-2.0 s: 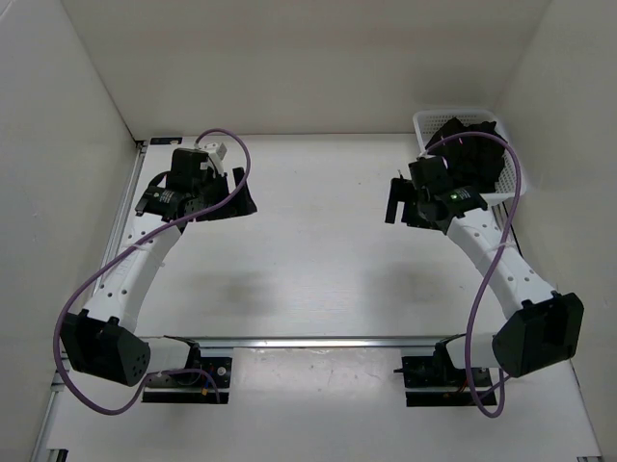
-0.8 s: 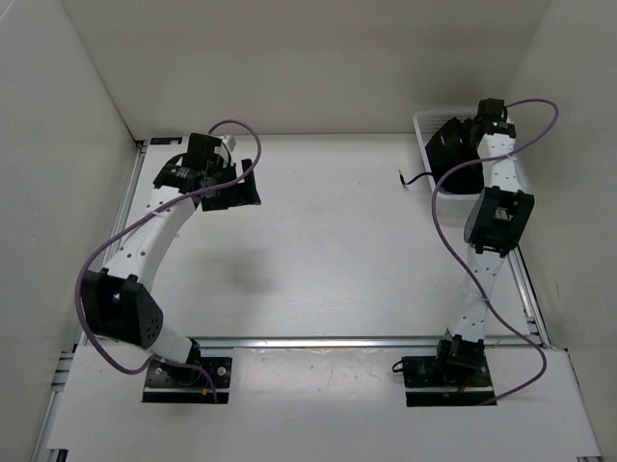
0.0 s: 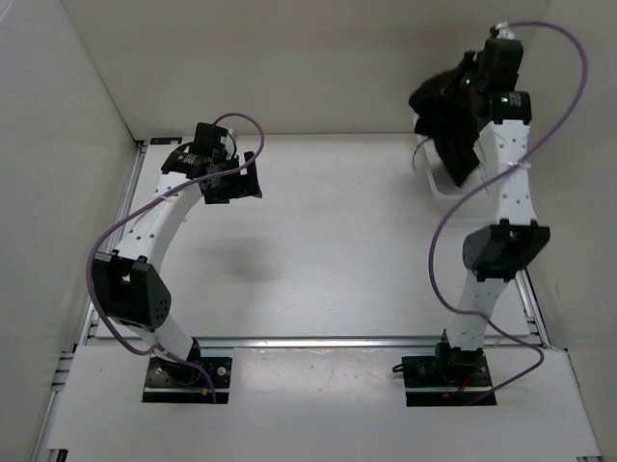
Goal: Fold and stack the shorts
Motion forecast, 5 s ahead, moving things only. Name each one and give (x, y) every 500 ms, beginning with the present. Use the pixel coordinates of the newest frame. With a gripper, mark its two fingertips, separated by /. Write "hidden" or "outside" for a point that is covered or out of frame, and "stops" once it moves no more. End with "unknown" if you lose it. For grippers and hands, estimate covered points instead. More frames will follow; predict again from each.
black shorts: (450, 120) (316, 158) (292, 202) (277, 233) (279, 221) (289, 205) (319, 211) (319, 225) (319, 222) (320, 211) (321, 200)
robot's left gripper: (230, 200)/(260, 194) (170, 183)/(203, 169) (203, 209)/(228, 201) (243, 208)/(271, 201) (262, 216)/(262, 216) (245, 152)/(245, 152) (244, 232)/(267, 225) (238, 231)/(266, 222) (242, 242)/(255, 236) (250, 204)/(250, 204) (225, 168)/(225, 168)
robot's right gripper: (440, 87)/(442, 87) (345, 143)/(347, 142) (365, 218)/(375, 218) (328, 258)/(350, 256) (320, 247)/(320, 247) (337, 138)/(337, 138) (374, 230)/(400, 224) (384, 253)/(405, 265) (366, 266)/(380, 281) (367, 231)/(367, 231) (392, 172)/(392, 172)

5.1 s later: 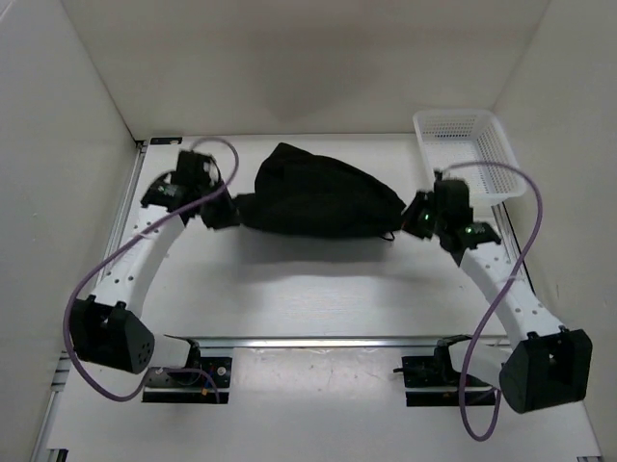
black shorts: (321, 197) (319, 231) (319, 232) (308, 162) (304, 199) (302, 234) (302, 238) (302, 238) (302, 238) (303, 235) (312, 242)
robot's left gripper: (237, 222)/(242, 219) (225, 283)/(251, 266) (241, 288)/(243, 287) (227, 144)/(227, 144) (210, 215)/(210, 215) (193, 233)/(212, 218) (205, 254)/(225, 242) (208, 316)/(228, 296) (219, 309)/(219, 309) (221, 290)/(221, 290) (217, 293)/(217, 293)
robot's right gripper: (395, 221)/(397, 222) (396, 265)/(416, 282) (389, 279)/(397, 287) (392, 151)/(392, 151) (381, 202)/(381, 202) (391, 244)/(407, 247) (391, 258)/(399, 262) (378, 287)/(395, 302) (374, 284)/(390, 299) (377, 288)/(378, 289) (386, 295)/(386, 295)

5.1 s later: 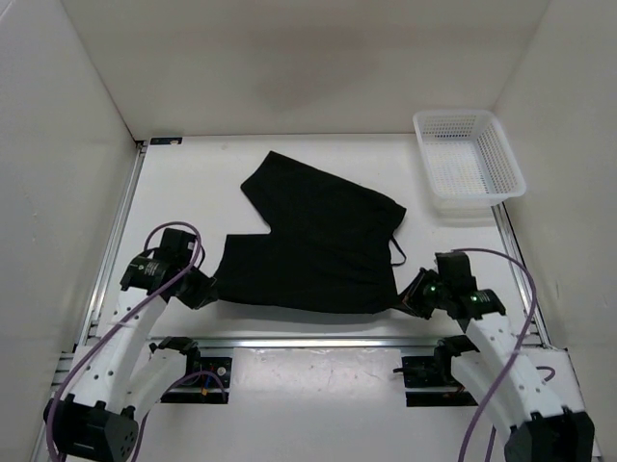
black shorts: (314, 244) (304, 227) (310, 212) (319, 199) (320, 196) (320, 198) (314, 203) (304, 207) (303, 240) (305, 267) (307, 268)
robot's left gripper: (216, 296)/(216, 296) (217, 201)/(217, 201) (245, 151)/(245, 151) (254, 138)/(266, 130) (228, 168)/(253, 157) (245, 197)/(253, 193) (244, 222)/(244, 222) (237, 216)/(237, 216) (229, 237)/(229, 237) (222, 269)/(229, 266) (219, 236)/(234, 228)
robot's right gripper: (390, 303)/(390, 303) (403, 273)/(403, 273) (403, 216)/(403, 216) (394, 182)/(417, 197) (390, 196)/(415, 211) (396, 201)/(422, 217) (387, 217)/(409, 236) (374, 215)/(374, 215) (385, 226)/(385, 226) (386, 271)/(411, 284) (381, 226)/(405, 234)

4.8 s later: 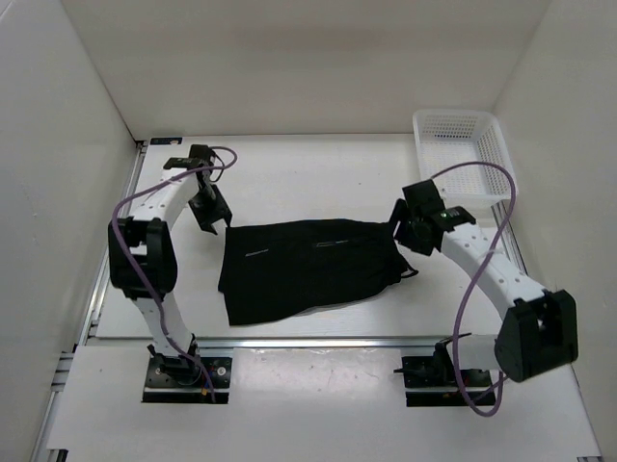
black shorts: (307, 268) (307, 269) (304, 262) (299, 253) (297, 252) (298, 247) (305, 239) (306, 238) (305, 238) (305, 239) (312, 244)
robot's left gripper: (216, 233)/(228, 227) (231, 236)/(231, 236) (229, 217)/(229, 217) (241, 191)/(241, 191) (242, 199)/(242, 199) (235, 176)/(235, 176) (238, 205)/(255, 199) (205, 229)/(230, 219) (232, 243)/(232, 243) (229, 245)/(229, 245) (237, 261)/(237, 261)
robot's right gripper: (388, 238)/(412, 248) (382, 229)/(386, 230) (393, 216)/(393, 216) (390, 216)/(403, 220) (374, 232)/(380, 233) (393, 219)/(393, 219) (376, 216)/(401, 223) (387, 234)/(416, 242) (388, 259)/(415, 274) (372, 258)/(387, 273) (398, 261)/(398, 262)

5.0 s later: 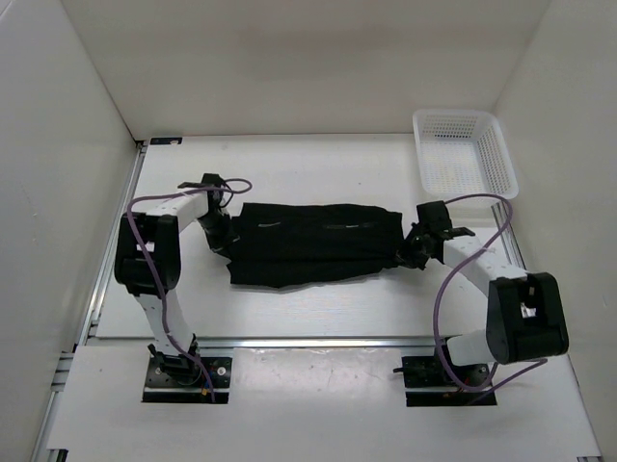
black shorts: (312, 244) (316, 258) (316, 257) (319, 256) (320, 255) (294, 259) (262, 261) (298, 259) (306, 256) (288, 255) (286, 256)
robot's left gripper: (235, 259)/(235, 259) (234, 272)/(250, 266) (232, 255)/(246, 250) (233, 260)/(245, 254) (234, 259)/(246, 254) (232, 259)/(244, 253) (216, 262)/(216, 262) (221, 266)/(221, 266) (248, 272)/(248, 272) (245, 271)/(245, 271) (226, 262)/(226, 262)
robot's right gripper: (395, 260)/(396, 261) (399, 268)/(426, 281) (395, 266)/(405, 270) (416, 250)/(417, 250) (386, 213)/(387, 213) (340, 220)/(341, 219) (330, 222)/(330, 222) (387, 238)/(388, 238) (385, 231)/(385, 231) (258, 237)/(280, 219) (331, 217)/(351, 211)

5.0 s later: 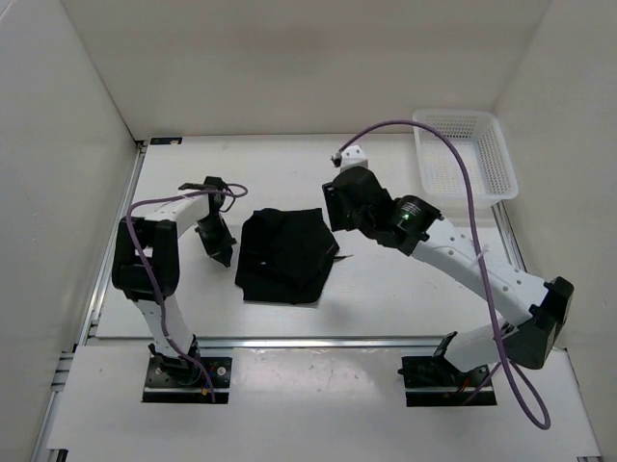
black shorts: (286, 256) (285, 256) (284, 256) (278, 254) (278, 254) (279, 254) (280, 256) (258, 256) (258, 256) (260, 259) (267, 263)
robot's left gripper: (227, 265)/(227, 265) (209, 230)/(210, 229) (206, 233)/(207, 232) (208, 234)/(209, 233) (212, 232)/(218, 230) (244, 218)/(269, 212) (269, 221)/(269, 221) (220, 232)/(245, 223) (204, 252)/(230, 238) (227, 250)/(228, 250) (239, 236)/(241, 235)
robot's right gripper: (331, 213)/(350, 207) (297, 265)/(327, 264) (302, 268)/(302, 268) (281, 214)/(284, 215) (281, 192)/(302, 195) (344, 232)/(367, 235) (358, 230)/(381, 234) (363, 232)/(387, 236) (366, 236)/(391, 241) (367, 237)/(392, 242) (321, 259)/(348, 261)

